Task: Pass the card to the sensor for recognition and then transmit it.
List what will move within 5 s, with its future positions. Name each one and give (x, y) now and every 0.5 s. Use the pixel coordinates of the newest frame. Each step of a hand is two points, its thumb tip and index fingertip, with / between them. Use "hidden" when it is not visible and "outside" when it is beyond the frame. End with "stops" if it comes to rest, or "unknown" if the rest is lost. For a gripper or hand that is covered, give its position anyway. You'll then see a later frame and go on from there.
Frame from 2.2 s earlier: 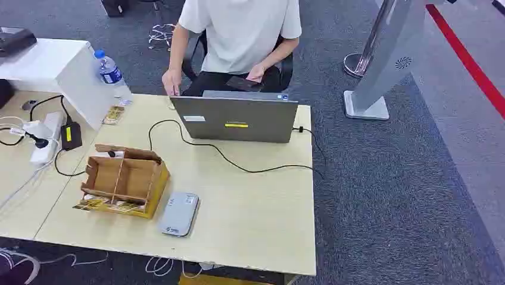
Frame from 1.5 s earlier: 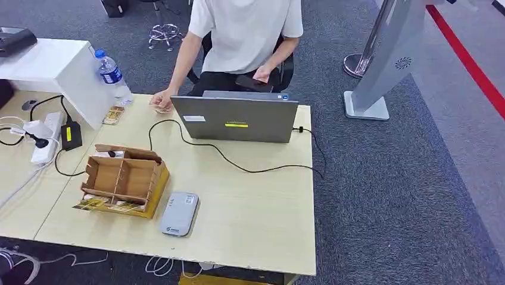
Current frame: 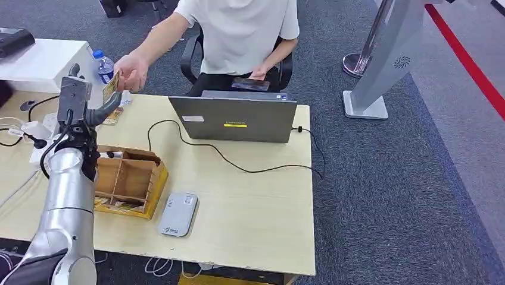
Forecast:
yellow printed card: (111, 87) (141, 40) (136, 11) (166, 62) (177, 133) (167, 166) hidden hidden hidden hidden hidden
black smartphone: (250, 84) (248, 83) (246, 81) (240, 79) stops
robot hand: (119, 94)/(77, 65) (137, 43)/(119, 26) (140, 15)/(128, 6) (169, 65)/(164, 48) (180, 136)/(179, 126) (173, 174)/(174, 166) (172, 193)/(175, 184) (161, 203)/(164, 194) (168, 219)/(173, 209) (175, 226)/(179, 216) (178, 223)/(182, 212)
human hand on the left: (116, 73)/(119, 88) (154, 56)/(151, 66) (186, 86)/(182, 93) (228, 73)/(225, 85) (226, 74)/(223, 84) (222, 76)/(224, 83) (223, 75)/(224, 84) (227, 75)/(224, 85) stops
human hand on the right: (250, 78)/(253, 84) (249, 77)/(253, 83) (249, 76)/(251, 81) (242, 72)/(243, 80) (239, 72)/(240, 79) (237, 72)/(239, 79) (237, 72)/(240, 79) (239, 74)/(242, 80) stops

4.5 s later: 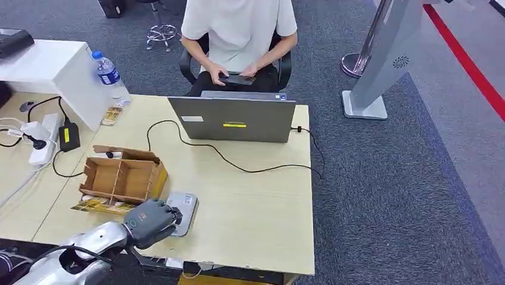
yellow printed card: hidden hidden hidden (173, 62) (142, 52) hidden hidden (159, 127) (157, 120) (155, 113) (155, 114)
black smartphone: (237, 79) (237, 79) (242, 79) (247, 80) (246, 79) (245, 79) stops
robot hand: (175, 226)/(179, 216) (178, 223)/(182, 212) (176, 153)/(179, 143) (174, 68)/(176, 57) (146, 57)/(138, 16) (156, 88)/(154, 40) (174, 129)/(184, 80) (169, 204)/(189, 168) (150, 213)/(159, 173) (131, 223)/(129, 177) (127, 213)/(126, 184)
human hand on the left: (228, 75)/(225, 85) (227, 75)/(224, 85) (204, 67)/(205, 77) (177, 57)/(181, 68) (139, 44)/(146, 54) (146, 79)/(146, 87) (164, 126)/(155, 131) (159, 122)/(150, 128) (155, 115)/(146, 120) (152, 107)/(143, 111) (153, 108)/(144, 113)

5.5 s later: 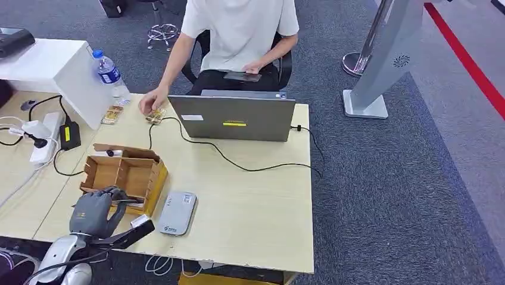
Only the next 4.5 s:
yellow printed card: (121, 205) (119, 204) (106, 137) (96, 70) (103, 73) hidden hidden (236, 58) stops
robot hand: (123, 203)/(125, 195) (123, 205)/(124, 197) (112, 138)/(112, 131) (101, 72)/(101, 64) (107, 82)/(102, 64) (105, 115)/(90, 67) (46, 161)/(34, 133) (11, 188)/(0, 173) outside outside
human hand on the left: (154, 109)/(146, 115) (164, 111)/(149, 118) (165, 112)/(149, 117) (153, 105)/(141, 109) (119, 77)/(118, 85) (158, 96)/(149, 98) (203, 73)/(198, 78) (231, 60)/(228, 68) stops

